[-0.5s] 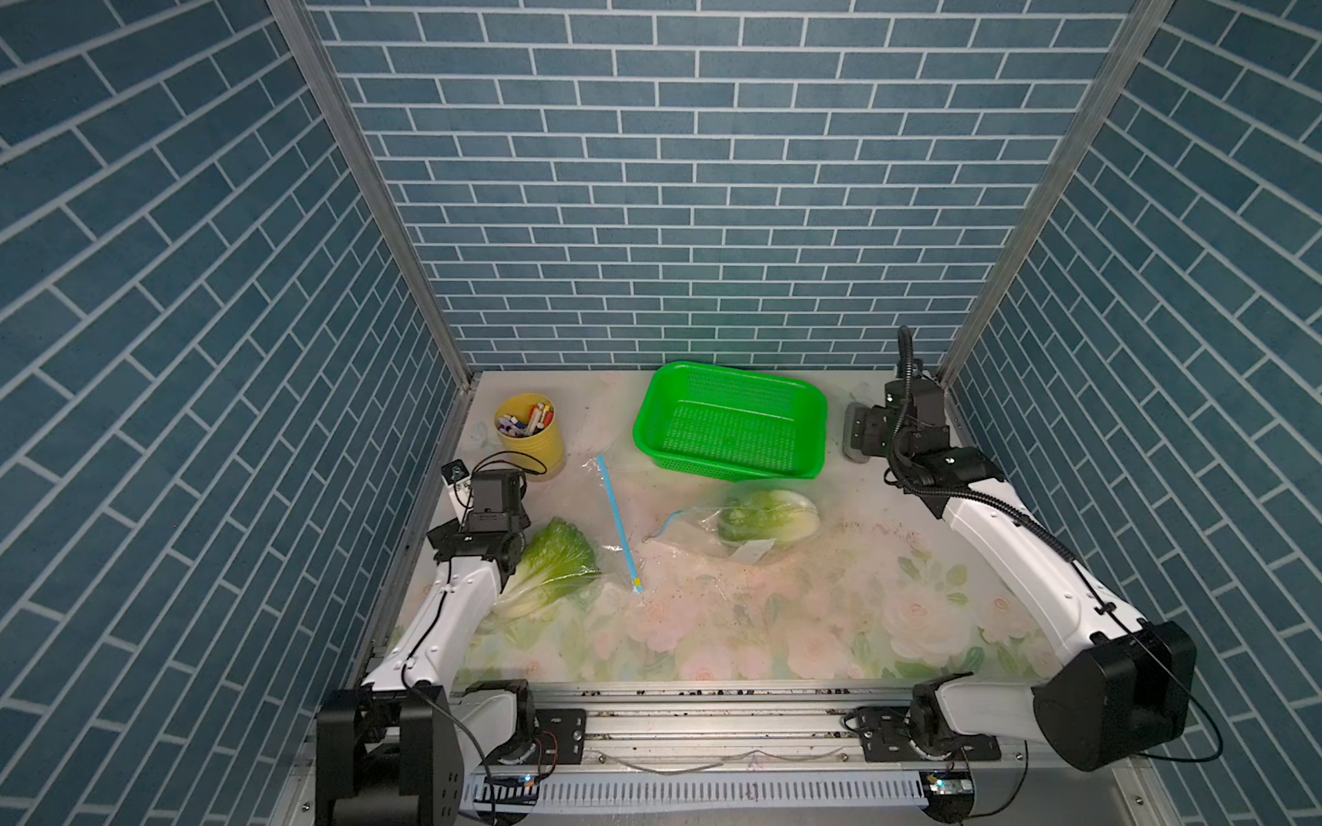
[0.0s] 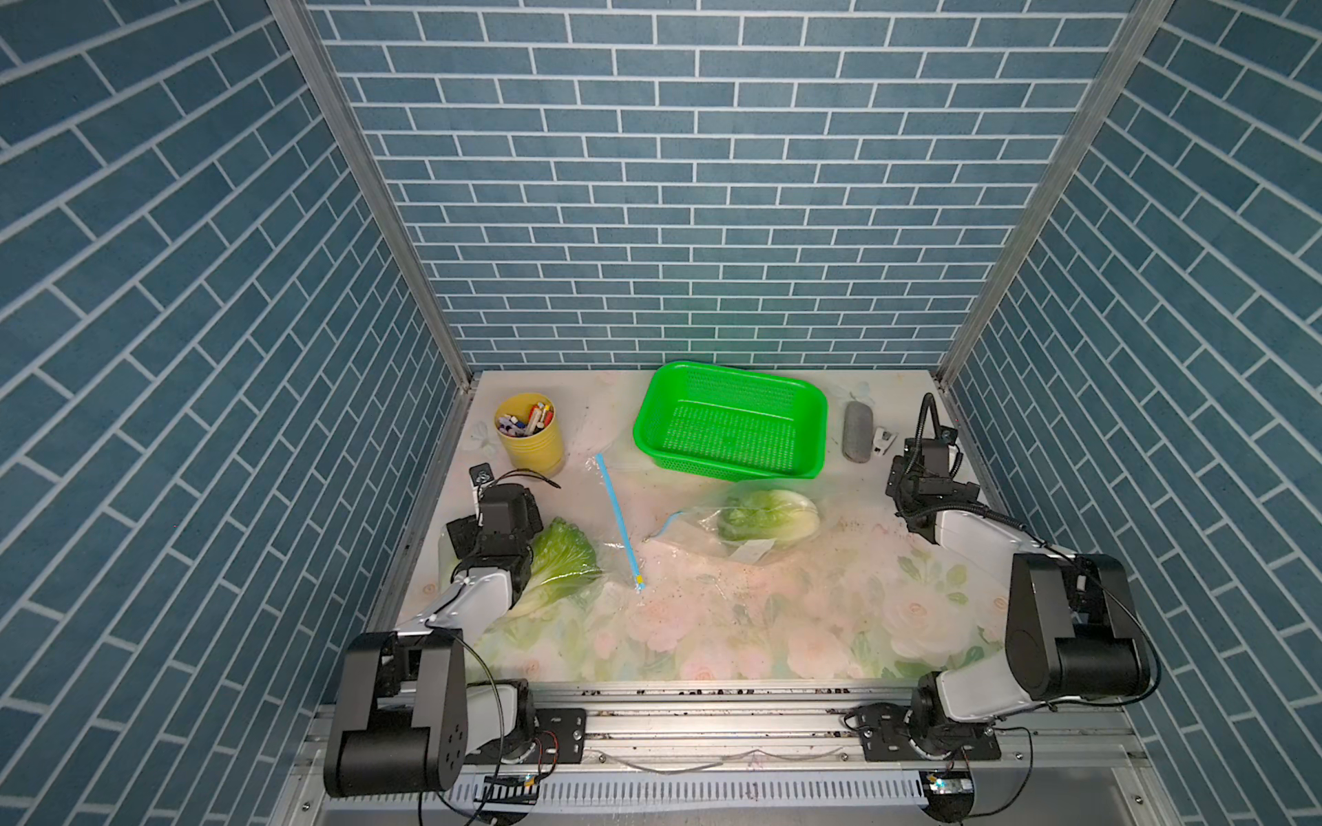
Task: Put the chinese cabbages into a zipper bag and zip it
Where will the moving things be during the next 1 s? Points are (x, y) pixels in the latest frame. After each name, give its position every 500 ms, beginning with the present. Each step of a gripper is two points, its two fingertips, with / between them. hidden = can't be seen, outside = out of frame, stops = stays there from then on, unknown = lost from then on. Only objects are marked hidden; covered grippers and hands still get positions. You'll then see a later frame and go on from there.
robot's left gripper: (464, 521)/(516, 503) (500, 491)/(552, 484) (503, 485)/(555, 480)
robot's right gripper: (911, 476)/(963, 493) (899, 457)/(951, 469) (900, 456)/(953, 467)

